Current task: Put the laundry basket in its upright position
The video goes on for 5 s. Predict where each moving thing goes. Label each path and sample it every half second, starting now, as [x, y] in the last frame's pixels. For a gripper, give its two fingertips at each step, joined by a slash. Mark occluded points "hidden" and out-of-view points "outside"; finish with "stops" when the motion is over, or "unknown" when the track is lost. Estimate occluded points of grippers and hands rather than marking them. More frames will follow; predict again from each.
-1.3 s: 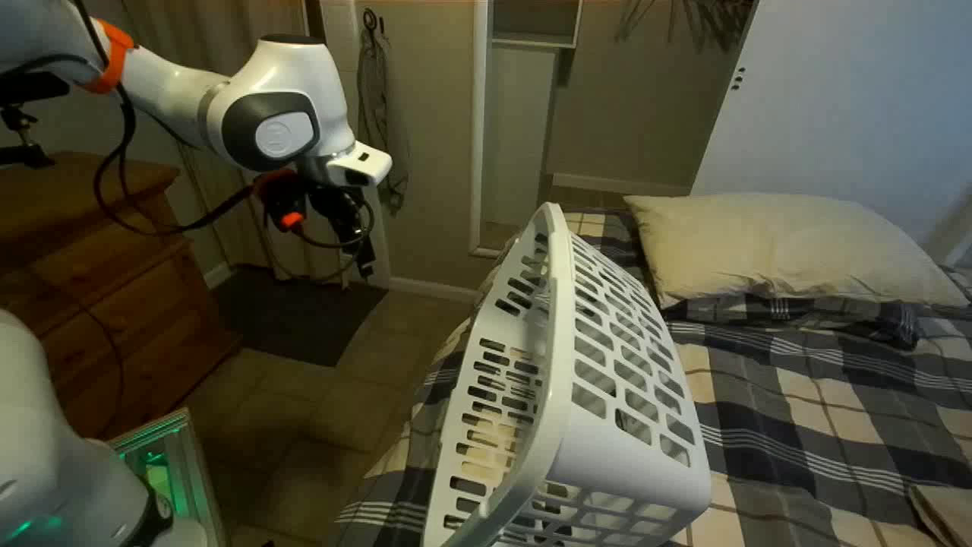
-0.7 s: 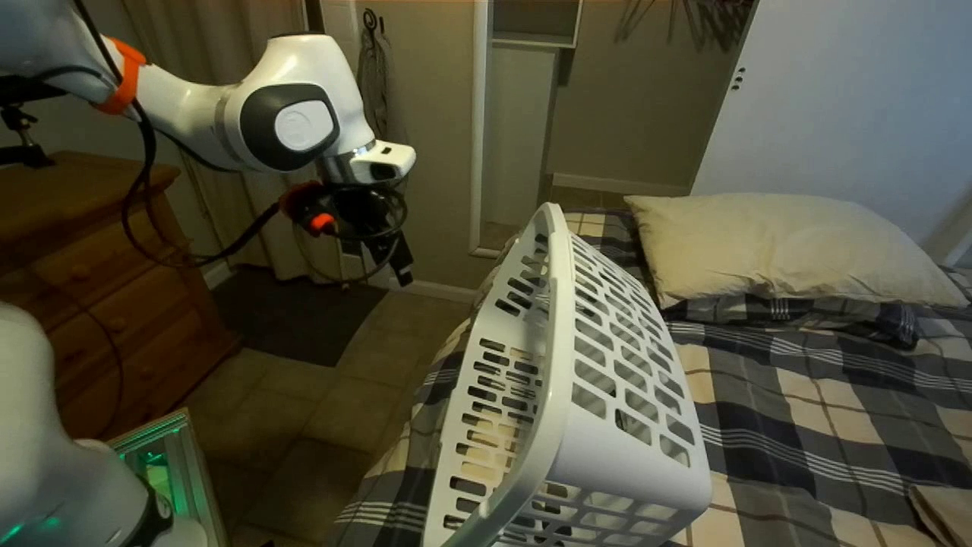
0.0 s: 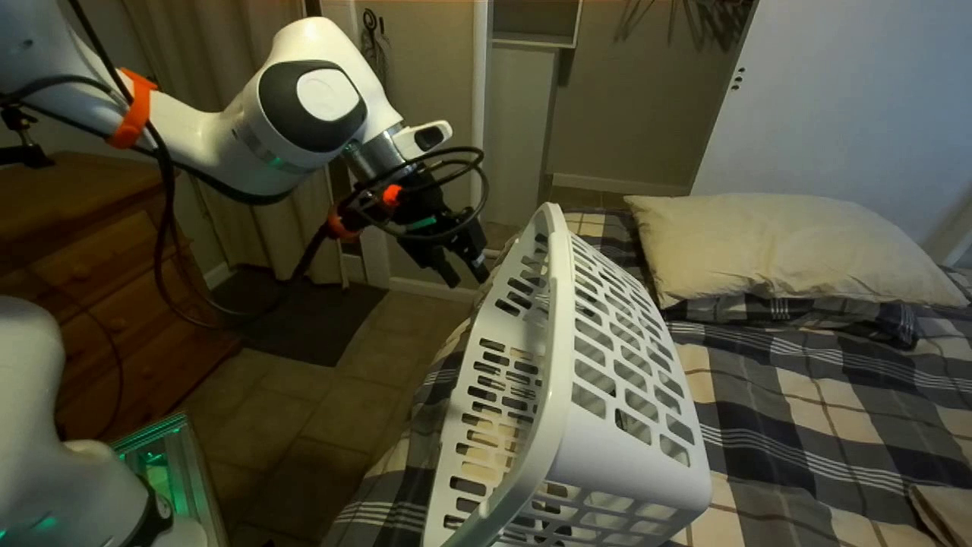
white plastic laundry basket: [563, 404] [565, 404] [571, 404] [579, 403] [591, 403] [660, 412] [733, 421] [727, 420] [721, 419] stops
gripper: [487, 277]/[459, 283] [538, 250]/[532, 254] [558, 266]/[557, 266] [587, 260]/[587, 261] [617, 285]/[616, 285] [644, 258]/[643, 258] [636, 258]/[623, 252] [594, 270]/[569, 238] [550, 306]/[534, 255] [511, 358]/[500, 307] [489, 360]/[476, 315]

